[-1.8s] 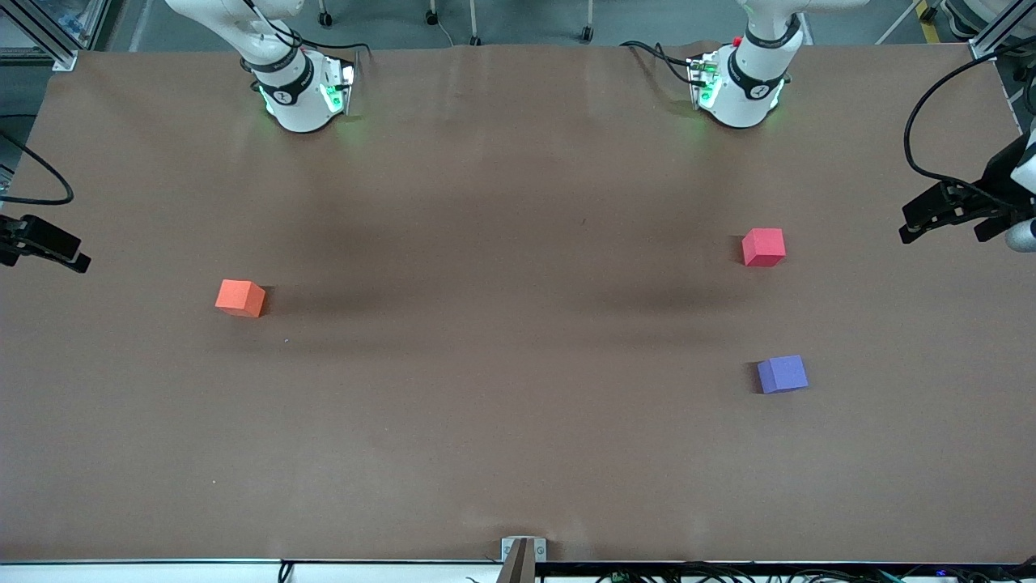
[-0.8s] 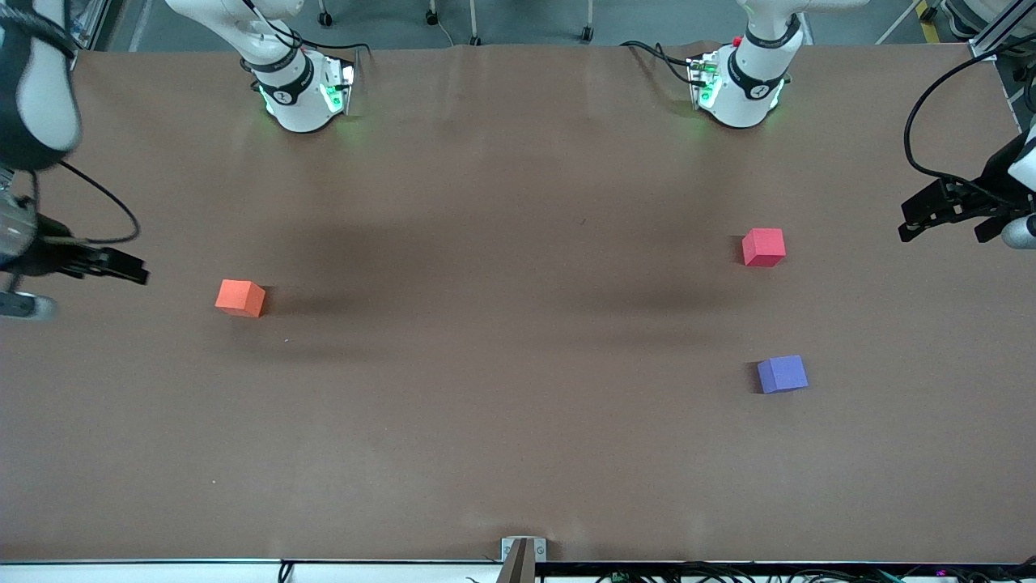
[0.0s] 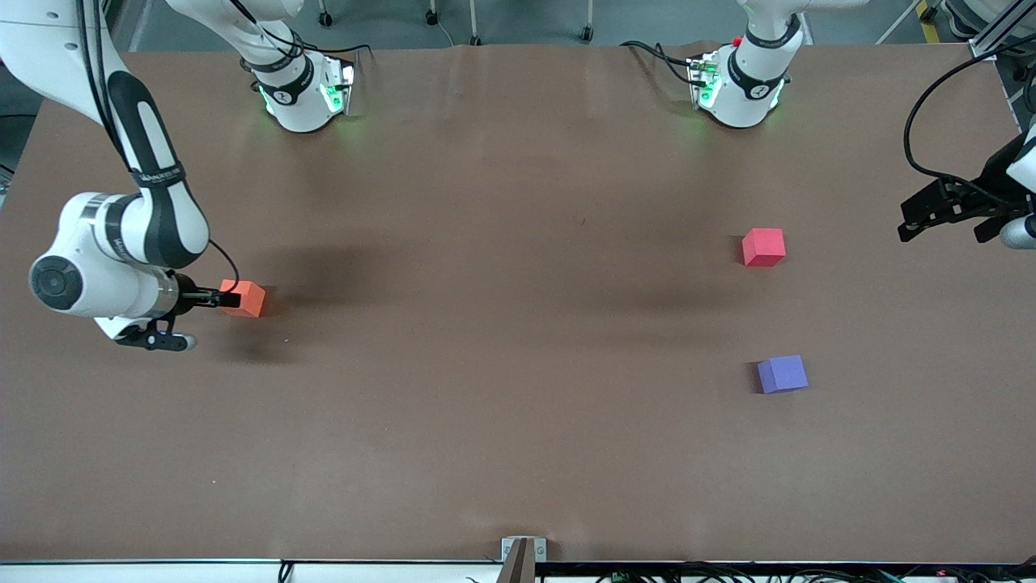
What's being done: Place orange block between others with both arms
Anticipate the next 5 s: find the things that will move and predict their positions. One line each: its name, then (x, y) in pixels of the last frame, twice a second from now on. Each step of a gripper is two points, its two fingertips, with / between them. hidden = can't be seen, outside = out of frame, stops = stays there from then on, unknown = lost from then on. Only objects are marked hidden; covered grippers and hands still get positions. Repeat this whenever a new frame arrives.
orange block: (241, 298) (241, 298) (241, 298) (241, 302) (288, 312) hidden (520, 293) (529, 292) (540, 293) stops
robot's left gripper: (904, 236)/(975, 236) (904, 236)/(975, 236) (904, 236)/(974, 236) (904, 236)/(974, 236) (905, 236)/(975, 236) (907, 236)/(977, 236) (909, 236)/(979, 236) (909, 235)/(980, 235) (908, 235)/(978, 235) (899, 229)/(968, 230) (795, 253)/(855, 259)
robot's right gripper: (191, 295)/(234, 300) (205, 291)/(246, 295) (213, 297)/(253, 299) (226, 297)/(251, 299) (247, 322)/(276, 317) (404, 316)/(430, 297) (498, 316)/(508, 290) (533, 303)/(535, 277) (540, 304)/(541, 279) (538, 310)/(541, 270) (454, 336)/(474, 291)

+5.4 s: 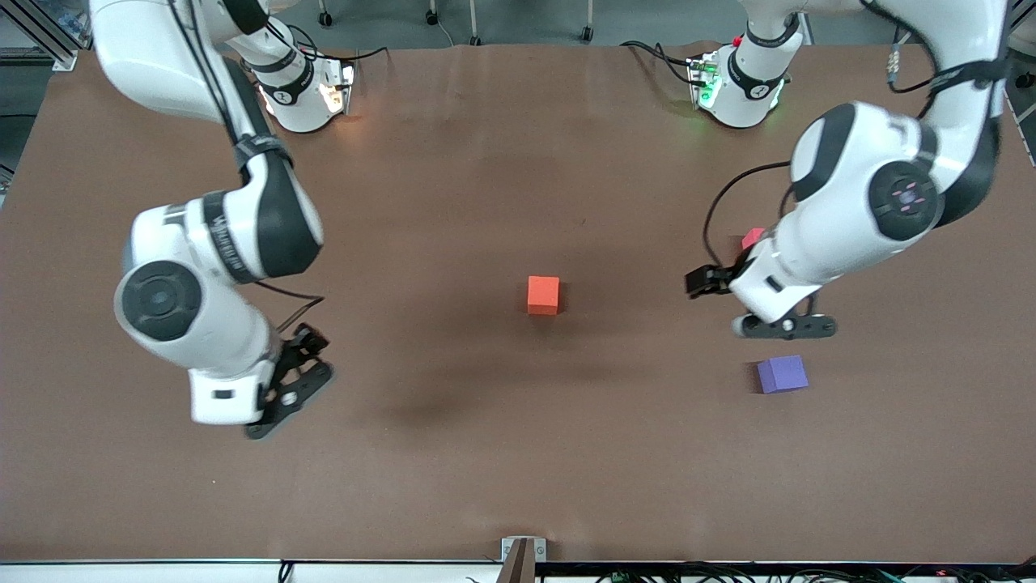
orange block: (544, 295) (544, 295) (544, 295) (544, 295) (544, 295) (544, 295) hidden (703, 323) (763, 305) (782, 303) (775, 301)
robot's left gripper: (694, 293)/(747, 294) (579, 316)/(627, 310) (528, 311)/(572, 306) (520, 302)/(563, 299) (522, 300)/(563, 298) (530, 304)/(555, 301) (578, 328)/(604, 321) (699, 335)/(727, 327) (763, 317)/(791, 309) (776, 314)/(802, 306) (769, 309)/(794, 304)
robot's right gripper: (269, 400)/(316, 360) (187, 361)/(248, 358) (37, 325)/(107, 336) outside/(67, 286) (2, 260)/(73, 266) (23, 263)/(91, 266) (26, 263)/(95, 266) (27, 262)/(95, 265) (28, 262)/(96, 265) (26, 266)/(95, 268) (34, 268)/(103, 269)

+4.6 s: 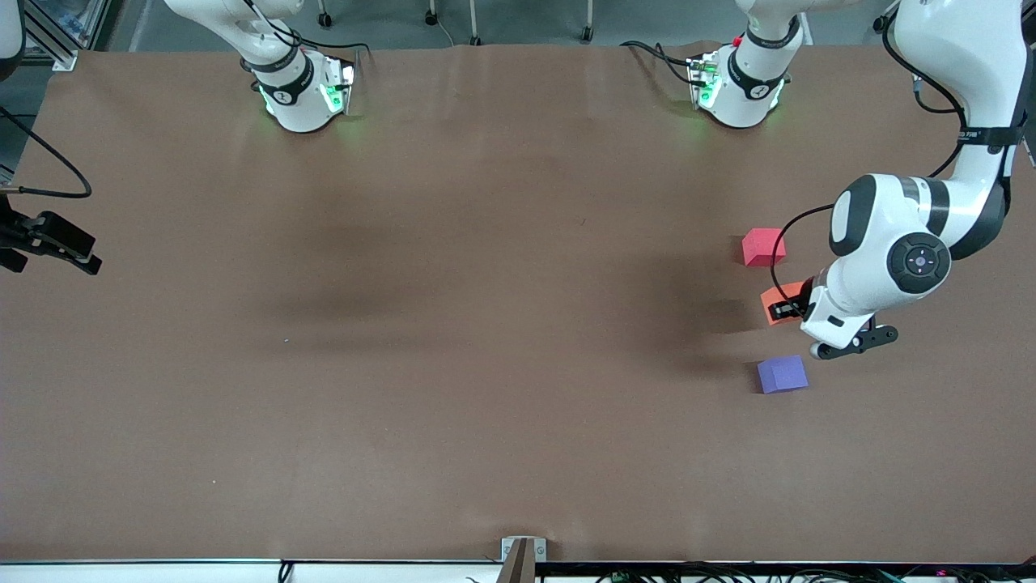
robot's left gripper: (778, 314)/(804, 306) (769, 308)/(793, 303) (762, 312)/(786, 308) (758, 316)/(782, 313) (759, 316)/(783, 313) (765, 318)/(789, 315) (758, 319)/(797, 313) (768, 324)/(812, 318) (779, 324)/(830, 319) (834, 318)/(895, 312) (883, 288)/(949, 281)
robot's right gripper: (26, 266)/(95, 268) (36, 268)/(105, 269) (51, 268)/(120, 268) (53, 271)/(121, 271) (52, 262)/(119, 263) (57, 263)/(124, 263) (64, 264)/(130, 264) (56, 264)/(124, 263) stops

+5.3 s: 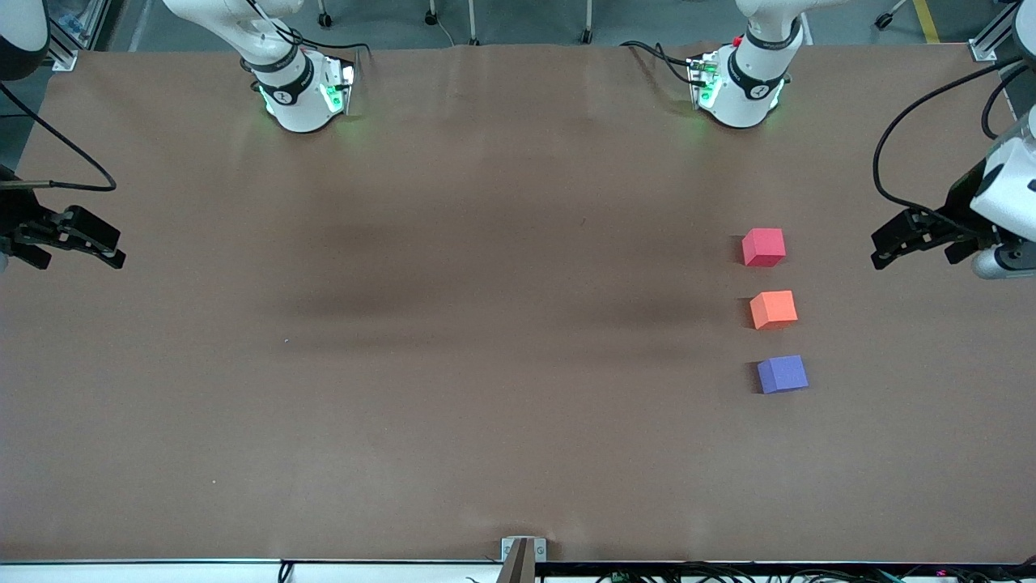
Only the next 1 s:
robot's left gripper: (879, 265)/(947, 259) (869, 237)/(939, 233) (871, 233)/(940, 230)

